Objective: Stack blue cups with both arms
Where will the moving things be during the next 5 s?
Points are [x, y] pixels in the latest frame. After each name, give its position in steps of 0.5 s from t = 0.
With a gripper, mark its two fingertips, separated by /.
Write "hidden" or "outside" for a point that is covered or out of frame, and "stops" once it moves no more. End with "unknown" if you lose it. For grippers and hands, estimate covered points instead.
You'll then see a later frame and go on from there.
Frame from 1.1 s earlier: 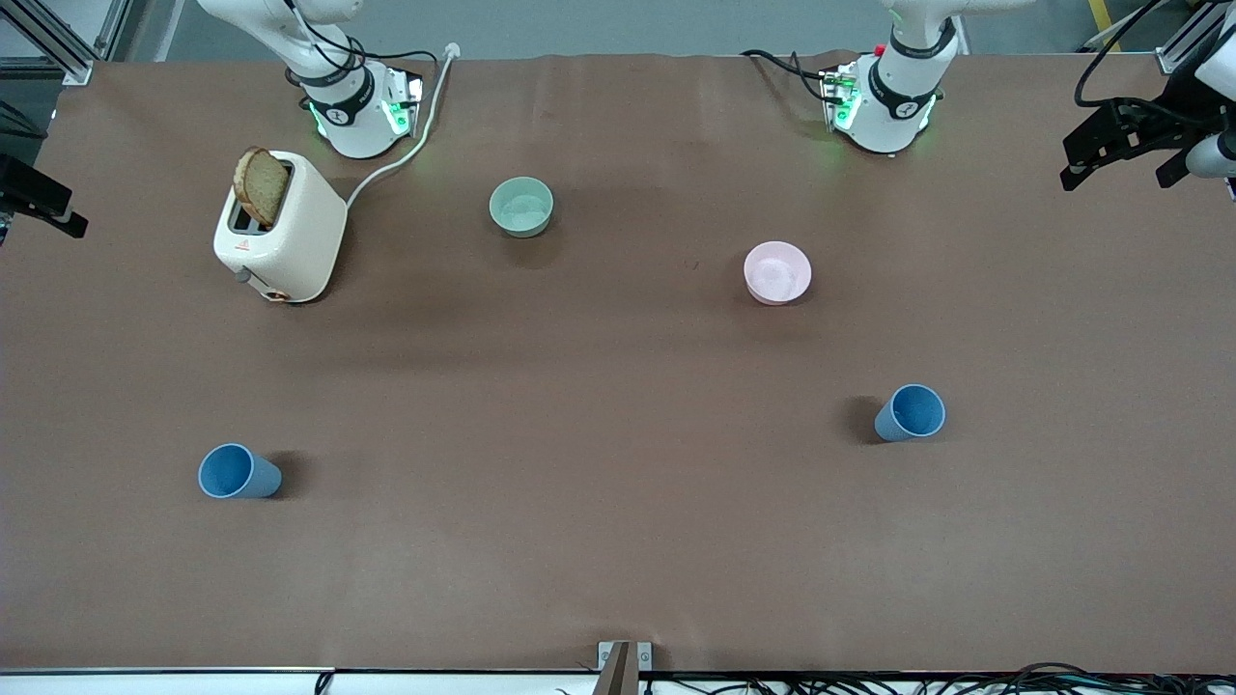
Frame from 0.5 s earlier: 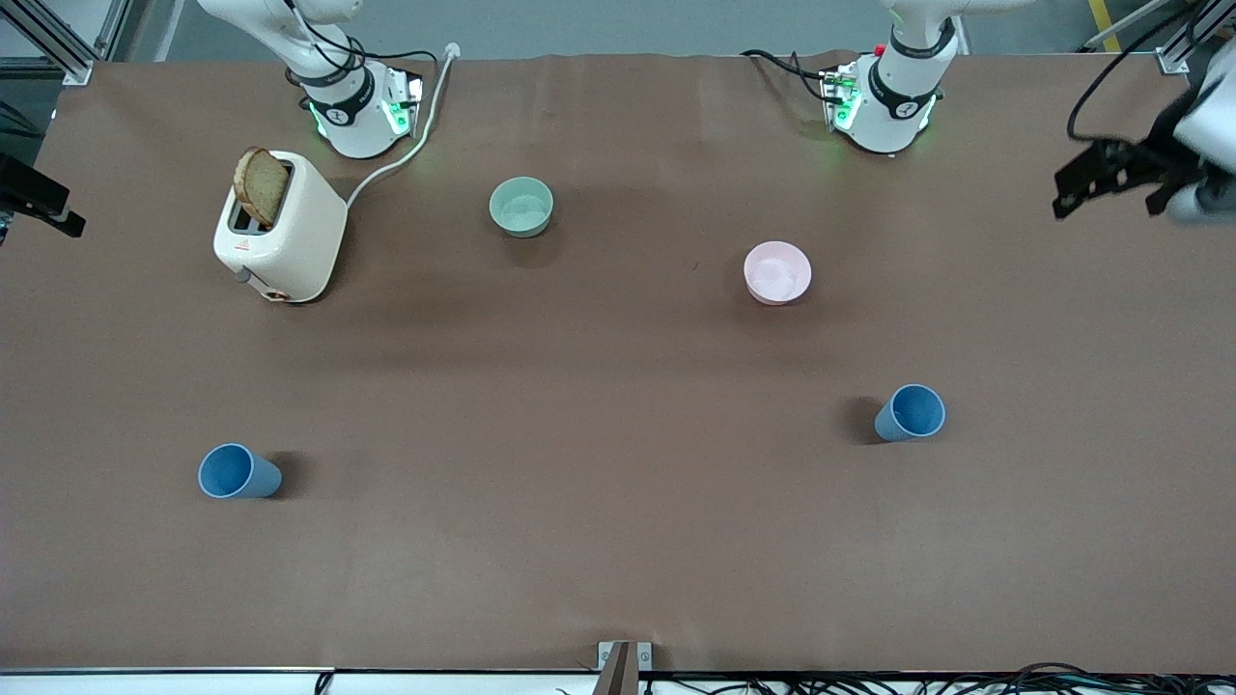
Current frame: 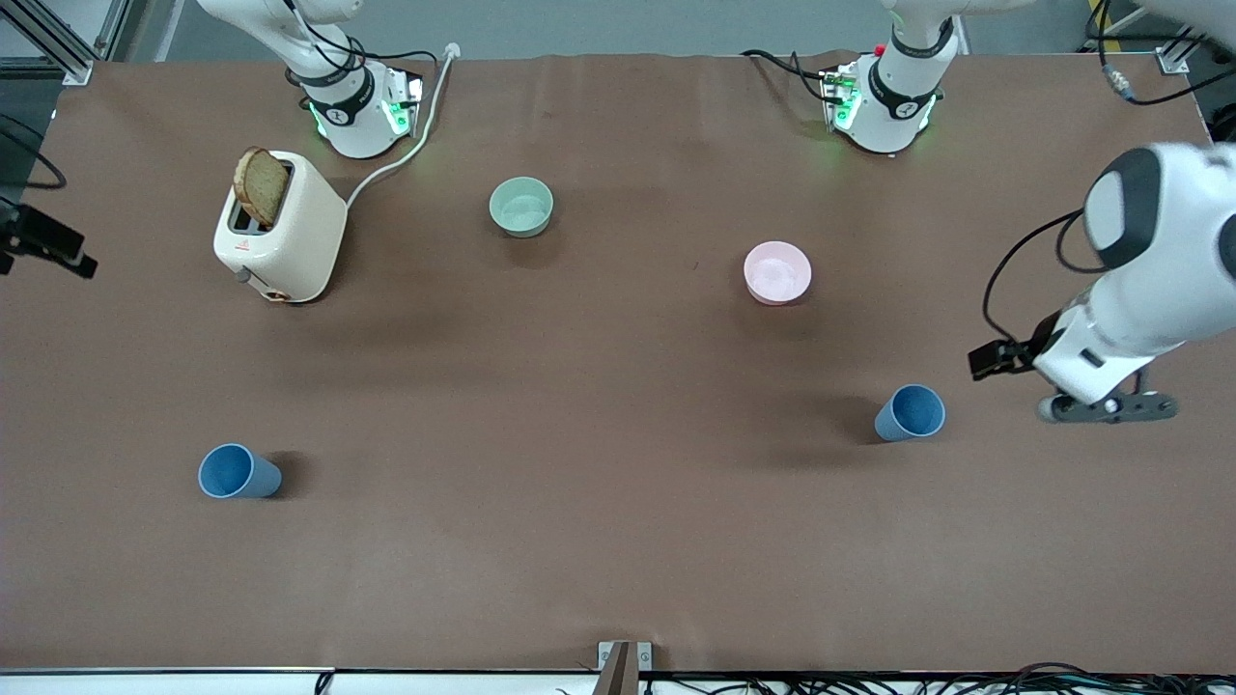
blue cup: [910, 413] [910, 413] [882, 411] [847, 409] [800, 406] [736, 402] [671, 398] [634, 396] stops
blue cup: [240, 471] [240, 471] [240, 471] [240, 471] [242, 465] [249, 448] [257, 431] [310, 409] [429, 382] [547, 355] [615, 358]
robot's left gripper: [980, 372]/[1047, 371] [930, 413]/[983, 413] [915, 414]/[950, 414] [912, 418]/[915, 418] [778, 388]/[781, 387] [674, 375]/[676, 374] [648, 380]/[651, 379] [645, 406]/[669, 395] [808, 422]/[870, 392] [1058, 323]/[1146, 306] [1115, 229]/[1206, 222]
robot's right gripper: [12, 266]/[90, 270] [76, 371]/[144, 377] [135, 430]/[196, 431] [174, 457]/[225, 451] [188, 465]/[234, 460] [218, 472]/[225, 471] [214, 458]/[216, 458] [262, 388]/[264, 388] [404, 340]/[406, 340] [541, 327]/[543, 328] [595, 349]/[597, 350]

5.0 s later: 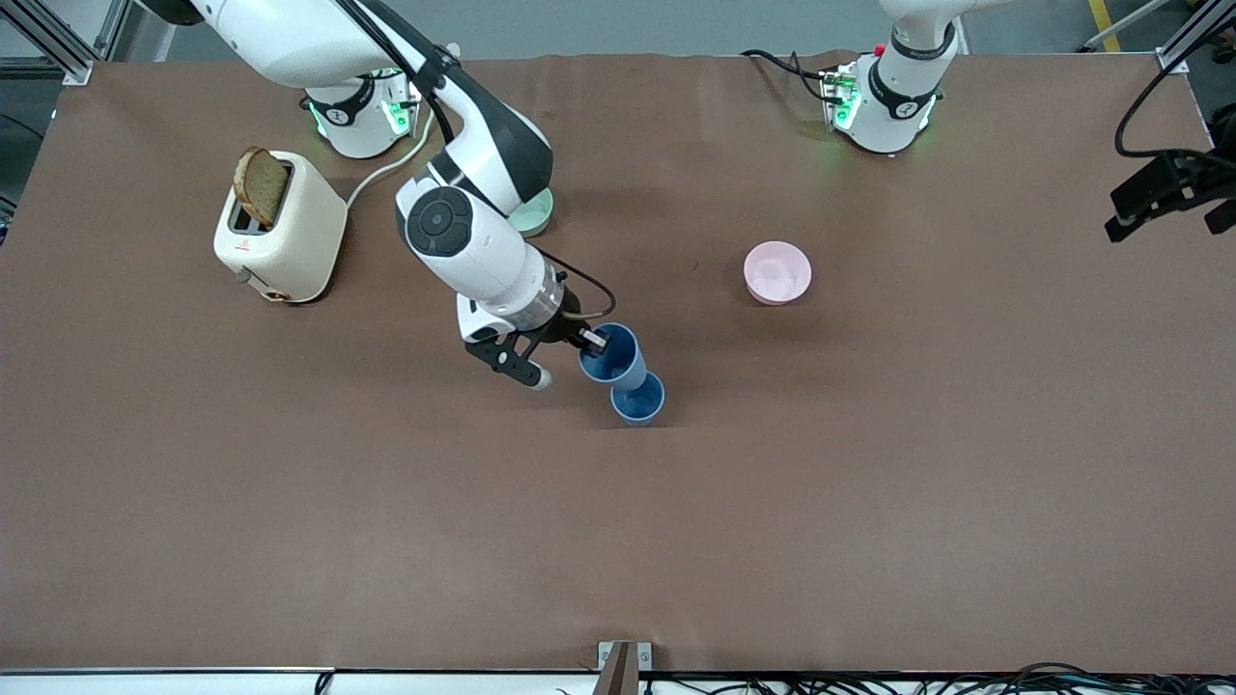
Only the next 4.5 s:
blue cup: [614, 357] [623, 366] [624, 373] [630, 382] [637, 392] stops
robot's left gripper: [1114, 234]/[1207, 226] [1100, 186]/[1186, 180] [1084, 200]/[1171, 195] [1084, 204]/[1171, 200] [1087, 203]/[1174, 198] [1081, 201]/[1168, 197] [1063, 199]/[1151, 198] stops
robot's right gripper: [594, 349]/[596, 350] [604, 358]/[606, 359] [604, 364]/[606, 365] [597, 372]/[604, 375] [572, 376]/[597, 389] [356, 377]/[416, 397] [172, 347]/[244, 359] [36, 272]/[116, 280] outside/[73, 244] outside/[79, 241]

